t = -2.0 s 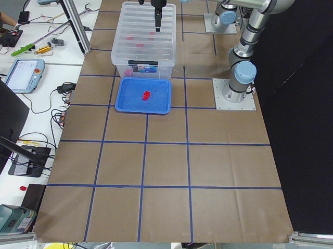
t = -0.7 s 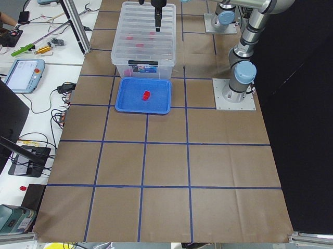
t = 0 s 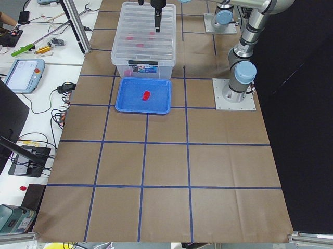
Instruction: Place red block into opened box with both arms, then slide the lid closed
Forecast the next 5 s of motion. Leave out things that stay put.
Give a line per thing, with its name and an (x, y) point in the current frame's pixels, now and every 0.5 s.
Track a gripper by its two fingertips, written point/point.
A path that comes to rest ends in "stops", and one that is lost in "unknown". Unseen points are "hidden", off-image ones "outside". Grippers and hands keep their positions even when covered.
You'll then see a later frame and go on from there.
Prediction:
red block: (146, 95) (146, 95) (146, 95) (146, 95) (146, 95) (146, 95) (146, 95) (146, 95) (146, 95) (146, 93) (145, 81)
clear ribbed box lid: (145, 30) (145, 30) (145, 27) (146, 22) (147, 16) (147, 13) (148, 10) stops
robot's left gripper: (157, 33)/(158, 22) (157, 34)/(160, 24) (152, 40)/(162, 31) (147, 44)/(162, 40) (145, 55)/(161, 54) (145, 69)/(160, 69) (143, 82)/(157, 83) (138, 91)/(151, 92) (141, 95)/(153, 95) (145, 96)/(150, 96) (143, 85)/(149, 84)
robot's right gripper: (154, 2)/outside (155, 6)/outside (156, 7)/(157, 1) (156, 4)/outside outside outside outside outside outside stops

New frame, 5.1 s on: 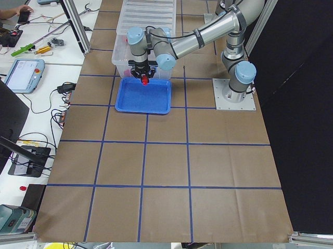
red block: (145, 80) (145, 61) (145, 48) hidden hidden hidden hidden hidden hidden hidden hidden
robot's left gripper: (143, 82)/(148, 82) (141, 58)/(146, 57) (143, 53)/(148, 52) (147, 62)/(151, 61) (147, 67)/(151, 66) (143, 66)/(152, 64) (140, 51)/(153, 49) (141, 37)/(155, 35) (144, 33)/(157, 29) (151, 31)/(157, 23) (160, 30)/(160, 21)

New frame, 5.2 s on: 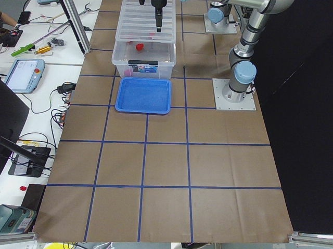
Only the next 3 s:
clear ribbed box lid: (147, 14) (146, 20) (146, 25) (146, 30) stops
robot's right gripper: outside outside (153, 3)/outside (151, 3)/outside outside outside outside

